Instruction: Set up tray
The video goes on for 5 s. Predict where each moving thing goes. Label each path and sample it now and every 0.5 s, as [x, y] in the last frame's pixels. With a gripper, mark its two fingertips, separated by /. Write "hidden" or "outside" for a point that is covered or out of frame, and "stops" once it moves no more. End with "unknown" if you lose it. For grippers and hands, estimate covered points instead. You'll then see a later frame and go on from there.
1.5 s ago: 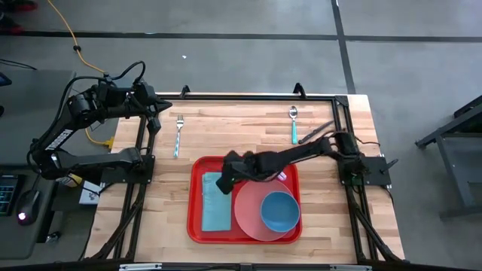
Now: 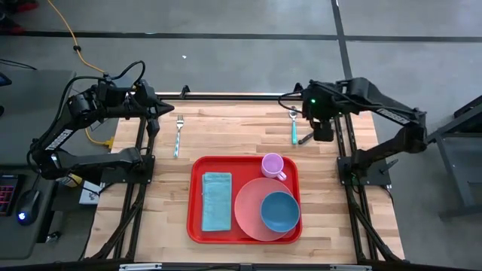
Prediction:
robot's left gripper: [173, 107]/[173, 109] [170, 109]/[171, 111] [168, 105]/[168, 107] [161, 99]/[162, 101] [162, 104]/[163, 106] [164, 109]/[165, 110] stops
robot's right gripper: [314, 123]/[314, 111] [314, 125]/[321, 117] [293, 117]/[303, 117] [296, 121]/[303, 125] [299, 128]/[307, 131] [301, 132]/[311, 138] [307, 128]/[316, 135] [303, 131]/[312, 138] [304, 136]/[312, 143] [305, 136]/[313, 142] [309, 138]/[312, 141]

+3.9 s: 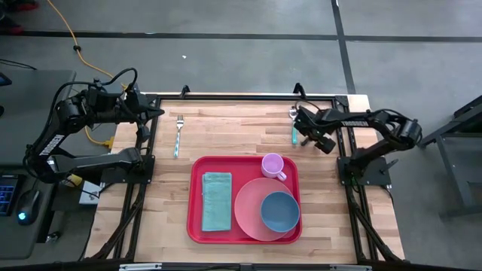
black-handled knife: [317, 132] [317, 132] [317, 131] [317, 130] [314, 122] [313, 114] [287, 122] [263, 159] [246, 169] [231, 170] [218, 176]
robot's right gripper: [304, 136]/[312, 143] [305, 135]/[313, 142] [308, 138]/[313, 141] [309, 139]/[310, 140] [304, 134]/[305, 134] [313, 126]/[314, 126] [289, 134]/[290, 134] [267, 178]/[268, 178] [237, 195]/[238, 194] [210, 179]/[212, 179] [220, 190]/[221, 190]

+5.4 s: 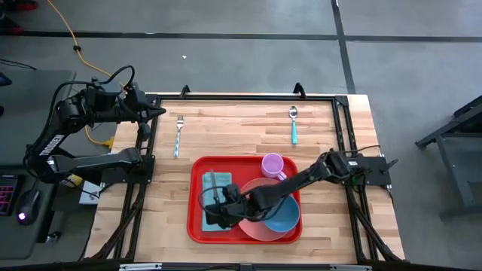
robot's left gripper: [165, 110]/[166, 112] [165, 110]/[166, 112] [165, 110]/[166, 112] [166, 109]/[167, 110] [166, 109]/[167, 110] [166, 109]/[167, 111] [166, 109]/[167, 111] [166, 109]/[167, 111] [165, 108]/[166, 109] [165, 106]/[165, 107] [163, 99]/[163, 100]
robot's right gripper: [217, 211]/[218, 211] [219, 213]/[221, 212] [220, 211]/[222, 211] [223, 214]/[225, 214] [222, 215]/[225, 215] [216, 214]/[224, 213] [210, 201]/[217, 199] [212, 146]/[218, 142] [266, 91]/[273, 87] [316, 74]/[323, 69] [347, 69]/[351, 68]

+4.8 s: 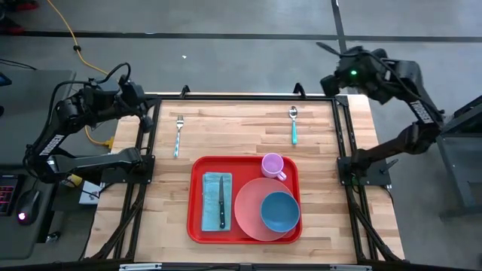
fork with light blue handle: [178, 136] [178, 136] [178, 136] [178, 136] [178, 136] [178, 136] [178, 136] [178, 136] [179, 136] [183, 130] [182, 124]
robot's left gripper: [161, 98]/[162, 100] [155, 99]/[156, 100] [159, 119]/[160, 119] [164, 127]/[173, 133] [170, 134]/[181, 141] [171, 140]/[183, 144] [172, 148]/[183, 151] [174, 149]/[181, 150] [174, 147]/[175, 147] [179, 143]/[181, 143] [181, 140]/[182, 141]
robot's right gripper: [338, 69]/[345, 65] [356, 70]/[357, 69] [372, 65]/[372, 65] [377, 64]/[377, 64] [383, 71]/[383, 71] stops

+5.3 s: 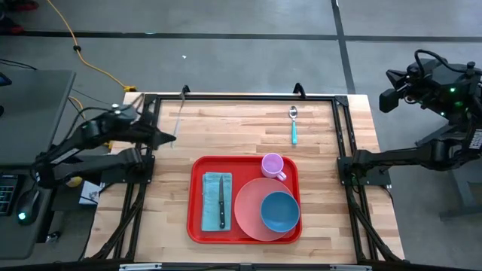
fork with light blue handle: [178, 120] [170, 114] [150, 91] [173, 107] [173, 140] [188, 162] [202, 180] [209, 187] [210, 196] [218, 183] [222, 194]
robot's left gripper: [175, 138]/[176, 138] [169, 132]/[170, 132] [154, 111]/[154, 112] [165, 131]/[165, 131] [164, 153]/[164, 153] [181, 189]/[182, 190] [192, 201]/[193, 202] [197, 206]/[198, 207] [198, 213]/[200, 214] [210, 198]/[212, 198] [208, 199]/[209, 200]
robot's right gripper: [383, 73]/[383, 73] [384, 72]/[384, 72] [385, 72]/[385, 72] [385, 72]/[385, 72] [388, 70]/[388, 70] [387, 70]/[387, 70] [384, 72]/[384, 72] [380, 76]/[380, 76] [373, 82]/[373, 82] [371, 91]/[371, 91] [378, 94]/[378, 94]

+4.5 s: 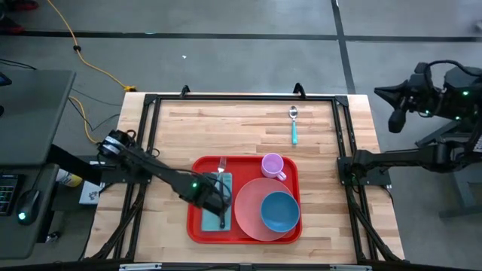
fork with light blue handle: [218, 183] [222, 194] [226, 206] [242, 218] [235, 195] [222, 193] [221, 196] [224, 196] [223, 189] [222, 187] [223, 192]
robot's left gripper: [210, 198]/[212, 198] [208, 199]/[209, 200] [212, 212]/[214, 212] [226, 246]/[227, 247] [227, 210]/[229, 210] [214, 208]/[216, 209] [213, 215]/[214, 215] [218, 216]/[220, 217] [215, 208]/[216, 208] stops
robot's right gripper: [371, 91]/[371, 91] [378, 94]/[378, 94] [378, 95]/[378, 95] [377, 96]/[377, 96] [376, 98]/[376, 98] [377, 101]/[377, 101] stops

